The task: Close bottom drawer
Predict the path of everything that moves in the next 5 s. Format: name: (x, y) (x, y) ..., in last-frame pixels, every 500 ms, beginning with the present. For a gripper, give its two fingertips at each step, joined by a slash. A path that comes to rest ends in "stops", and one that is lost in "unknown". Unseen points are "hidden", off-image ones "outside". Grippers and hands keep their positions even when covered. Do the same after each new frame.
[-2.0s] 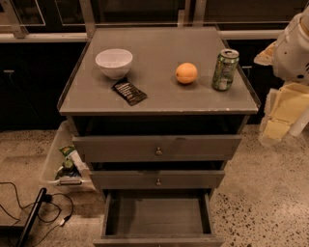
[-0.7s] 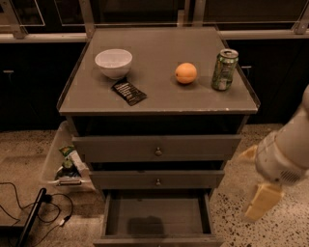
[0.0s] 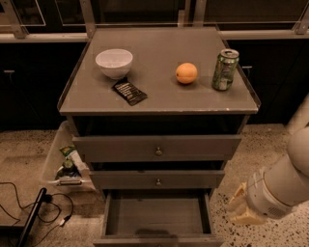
robot gripper with yellow fingers: (228, 206)/(231, 220) (225, 215)/(226, 226) (211, 235)/(213, 243) (202, 241)/(205, 245) (199, 245)/(202, 245) (197, 242)/(198, 245) (194, 240)/(195, 245) (193, 233)/(193, 237) (194, 234)/(194, 239) (193, 240)/(194, 244) (192, 245)/(193, 245)

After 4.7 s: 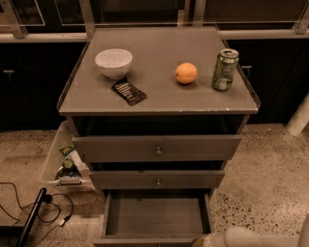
gray drawer with small brass knob: (158, 219) (158, 219) (158, 217) (158, 216) (158, 214) (158, 211) (158, 207) (158, 204) (158, 202) (157, 201) (157, 200)
robot gripper with yellow fingers: (193, 245)/(194, 245) (192, 245)/(193, 245) (190, 245)/(191, 245) (188, 245)/(189, 245) (187, 244)/(187, 245) (187, 237)/(186, 244) (186, 230)/(186, 241) (185, 224)/(184, 237) (182, 222)/(181, 229) (179, 220)/(180, 224) (179, 218)/(179, 223)

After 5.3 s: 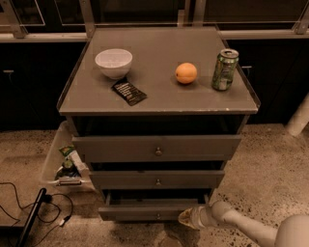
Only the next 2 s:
gray drawer with small brass knob: (157, 199) (157, 199) (157, 199) (157, 194) (157, 190)
robot gripper with yellow fingers: (179, 217)/(179, 221) (179, 217)/(179, 221) (179, 218)/(179, 221) (179, 209)/(180, 227) (180, 200)/(181, 233)

